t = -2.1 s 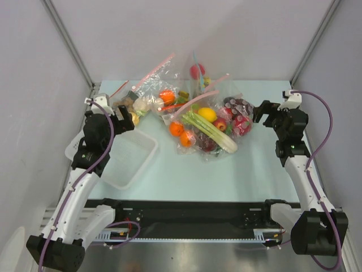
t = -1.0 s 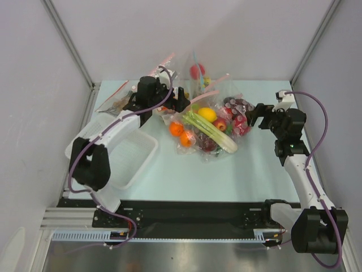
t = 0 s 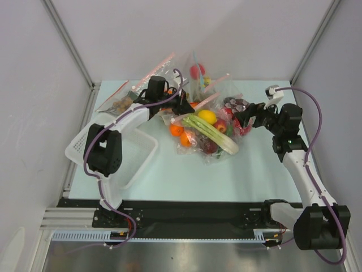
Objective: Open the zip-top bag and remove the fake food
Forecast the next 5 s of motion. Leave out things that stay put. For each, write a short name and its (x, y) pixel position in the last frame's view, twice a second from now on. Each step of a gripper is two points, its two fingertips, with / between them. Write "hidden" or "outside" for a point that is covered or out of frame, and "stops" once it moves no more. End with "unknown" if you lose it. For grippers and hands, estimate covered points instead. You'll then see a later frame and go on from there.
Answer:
clear zip-top bag with pink zipper: (208, 129) (207, 130) (206, 132) (205, 134) (205, 135) (206, 136) (206, 136) (206, 137) (206, 138) (210, 139) (212, 141)
fake celery stalk: (212, 134) (208, 135) (206, 137) (206, 139) (205, 140) (206, 141) (206, 142) (206, 142) (206, 142) (209, 143) (209, 145)
yellow fake lemon: (207, 117) (206, 120) (205, 123) (205, 126) (204, 129) (204, 132) (204, 134) (204, 134) (204, 135) (206, 138) (205, 140)
red fake apple: (220, 126) (218, 130) (216, 133) (214, 135) (213, 137) (214, 139) (215, 139) (215, 140) (214, 140) (215, 142) (214, 144)
dark purple fake onion: (209, 145) (201, 144) (199, 145) (198, 147) (197, 148) (199, 149) (200, 150) (200, 150) (200, 151) stops
dark green fake cucumber: (225, 140) (221, 140) (220, 141) (220, 142) (220, 143) (222, 145) stops
robot's left gripper: (195, 111)/(195, 111) (197, 112)/(197, 112) (200, 119)/(200, 119) (200, 118)/(200, 118) (181, 104)/(188, 118) (171, 107)/(179, 116) (178, 111)/(182, 119) (180, 113)/(183, 119) (183, 118)/(183, 118) (189, 120)/(189, 120) (191, 124)/(191, 124)
robot's right gripper: (235, 113)/(252, 108) (216, 101)/(226, 85) (206, 112)/(209, 96) (201, 120)/(204, 111) (204, 121)/(204, 121) (207, 122)/(207, 122) (207, 122)/(207, 122) (208, 123)/(208, 123) (208, 124)/(209, 120) (201, 118)/(204, 107) (189, 119)/(190, 111)

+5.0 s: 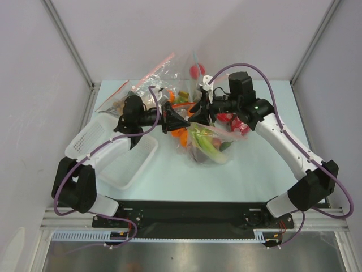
clear zip-top bag with pink zipper: (212, 142) (212, 142) (212, 142) (211, 141) (206, 137) (198, 134) (196, 133) (201, 132) (207, 133) (212, 135) (216, 136)
fake celery stalk: (209, 145) (209, 145) (209, 145) (208, 143) (203, 140) (197, 138) (196, 138) (200, 139) (207, 140) (214, 142) (217, 143)
yellow fake lemon: (205, 141) (205, 141) (205, 141) (203, 139) (197, 137) (191, 135) (187, 137) (191, 139) (197, 143) (202, 146) (206, 148)
red fake apple: (214, 144) (214, 144) (214, 144) (214, 142) (210, 139) (205, 138) (203, 137) (205, 139) (210, 142) (213, 144) (216, 146)
dark purple fake onion: (200, 154) (200, 154) (200, 154) (199, 153) (197, 152) (193, 151) (192, 152) (194, 153) (201, 156) (208, 159) (212, 160)
dark green fake cucumber: (223, 147) (223, 147) (223, 147) (222, 146) (219, 144) (214, 142) (212, 141) (215, 141) (219, 141) (222, 140) hidden
robot's left gripper: (191, 124)/(191, 124) (191, 124)/(191, 124) (190, 124)/(190, 124) (188, 120)/(188, 120) (179, 113)/(179, 113) (170, 112)/(170, 112) (166, 113)/(166, 113) (178, 120)/(178, 120) (189, 129)/(189, 129) (195, 132)/(195, 132) (201, 135)/(201, 135)
robot's right gripper: (188, 119)/(190, 112) (187, 121)/(188, 115) (187, 119)/(187, 118) (188, 118)/(188, 116) (197, 116)/(198, 115) (215, 115)/(216, 114) (226, 111)/(227, 110) (232, 104)/(234, 103) (220, 96)/(225, 94) (224, 90)/(239, 86) (213, 113)/(226, 110)

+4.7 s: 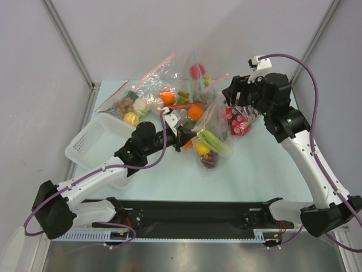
clear zip-top bag with pink zipper: (213, 135) (217, 137) (218, 138) (218, 138) (219, 137) (218, 136) (216, 136) (215, 137) (213, 139) (213, 141) (213, 144)
fake celery stalk: (215, 142) (218, 143) (219, 142) (219, 142) (220, 142) (220, 143) (218, 143) (217, 143) (216, 144) (215, 147) (215, 150)
yellow fake lemon: (203, 147) (207, 148) (209, 149) (210, 149) (212, 150) (211, 151) (210, 151) (209, 152) (209, 154) (211, 157) (212, 160)
red fake apple: (214, 144) (217, 147) (218, 148) (218, 148) (219, 149) (219, 150) (218, 150) (218, 150) (218, 150) (219, 152) (219, 153)
dark purple fake onion: (209, 159) (213, 160) (217, 161) (219, 161) (221, 161) (220, 161) (220, 161) (220, 161) (222, 162) (225, 163) (226, 164)
robot's left gripper: (196, 133)/(196, 133) (202, 135)/(202, 135) (203, 135)/(203, 135) (204, 135)/(204, 135) (206, 137)/(206, 137) (199, 130)/(207, 141) (182, 106)/(193, 110) (198, 114)/(199, 114) (188, 120)/(188, 120) (176, 127)/(185, 131) (184, 115)/(193, 124)
robot's right gripper: (223, 91)/(238, 88) (213, 113)/(226, 110) (214, 114)/(226, 112) (214, 116)/(224, 114) (212, 119)/(215, 118) (213, 119)/(213, 119) (213, 124)/(213, 124) (214, 125)/(214, 125) (216, 121)/(216, 121) (213, 125)/(213, 125) (212, 131)/(212, 131)

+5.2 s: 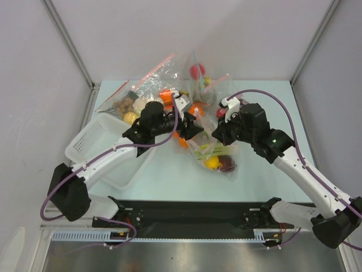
clear zip-top bag with pink zipper: (213, 145) (215, 147) (217, 150) (221, 156) (223, 157) (223, 156) (219, 155) (214, 154) stops
fake celery stalk: (215, 151) (215, 153) (215, 156) (217, 159) (219, 160) (217, 159) (209, 154) (199, 147) (196, 145) (193, 144) (193, 146)
yellow fake lemon: (212, 162) (213, 164) (218, 166) (223, 169) (227, 169) (229, 168) (225, 167) (220, 167) (215, 167) (212, 167) (210, 167)
dark purple fake onion: (226, 164) (228, 164) (232, 163) (235, 162) (237, 160) (238, 158) (235, 158) (232, 159) (230, 160) (228, 162) (227, 163)
robot's left gripper: (197, 119)/(204, 129) (201, 136)/(206, 148) (205, 148)/(208, 160) (209, 159)/(211, 169) (213, 163)/(215, 172) (214, 166)/(214, 166) (202, 148)/(202, 148) (190, 137)/(190, 137) (186, 124)/(186, 124) (195, 120)/(195, 120) (196, 143)/(197, 144)
robot's right gripper: (213, 134)/(213, 134) (214, 136)/(214, 136) (214, 137)/(214, 137) (212, 143)/(212, 143) (217, 142)/(217, 142) (219, 141)/(219, 141) (215, 141)/(215, 141) (216, 140)/(216, 140) (212, 142)/(212, 142) (202, 147)/(202, 147) (203, 146)/(203, 146)

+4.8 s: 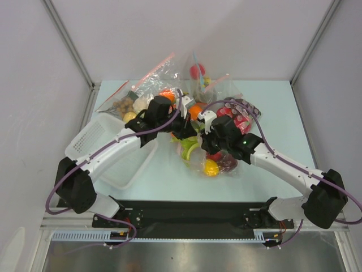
clear zip-top bag with pink zipper: (211, 155) (212, 155) (212, 155) (212, 155) (212, 155) (210, 154) (213, 152) (215, 151) (215, 150) stops
fake celery stalk: (193, 145) (193, 147) (192, 147) (193, 147) (193, 146) (188, 143) (182, 141) (176, 137) (151, 127) (119, 128) (107, 134)
robot's left gripper: (197, 134)/(197, 134) (189, 146)/(193, 149) (187, 152)/(194, 158) (192, 155)/(192, 155) (196, 147)/(196, 147) (189, 146)/(189, 146) (182, 144)/(182, 144) (173, 140)/(173, 140) (150, 132)/(150, 133) (120, 130)/(120, 130) (107, 132)/(108, 132)
robot's right gripper: (202, 147)/(202, 147) (203, 145)/(203, 145) (203, 145)/(203, 145) (203, 147)/(203, 147) (202, 147)/(202, 147) (204, 148)/(204, 148) (211, 147)/(211, 147) (217, 144)/(217, 144) (217, 143)/(217, 143) (216, 142)/(216, 142) (213, 142)/(213, 142)

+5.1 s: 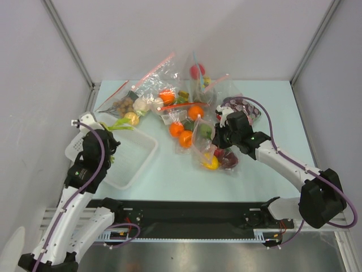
clear zip-top bag with pink zipper: (215, 147) (215, 147) (215, 147) (215, 147) (216, 145) (217, 144) (218, 147) (218, 147) (220, 150) (221, 152) (223, 154)
fake celery stalk: (107, 135) (109, 137) (109, 139) (115, 147) (121, 145) (126, 143) stops
yellow fake lemon: (210, 162) (210, 162) (210, 162) (211, 162) (212, 161) (213, 160) (215, 161) (215, 162) (219, 163) (222, 165) (226, 167)
red fake apple: (218, 152) (218, 152) (218, 152) (218, 152) (219, 151) (219, 150) (221, 151) (222, 151) (224, 153) (226, 154) (228, 155)
dark purple fake onion: (228, 160) (228, 160) (228, 160) (228, 160) (229, 160) (230, 160) (232, 160) (232, 160) (235, 160) (237, 159) (240, 159)
robot's left gripper: (109, 133)/(109, 133) (108, 136)/(108, 136) (106, 142)/(112, 139) (104, 141)/(122, 132) (122, 130)/(141, 127) (180, 110)/(198, 119) (199, 119)/(213, 127) (203, 127)/(213, 134) (207, 141)/(215, 147) (212, 155)/(219, 164) (216, 154)/(224, 167)
robot's right gripper: (213, 142)/(213, 142) (213, 142)/(213, 142) (213, 143)/(213, 143) (215, 143)/(215, 143) (217, 141)/(217, 141) (218, 135)/(218, 135) (217, 136)/(217, 136) (219, 134)/(219, 134) (216, 133)/(216, 133) (216, 137)/(216, 137) (220, 142)/(220, 142)

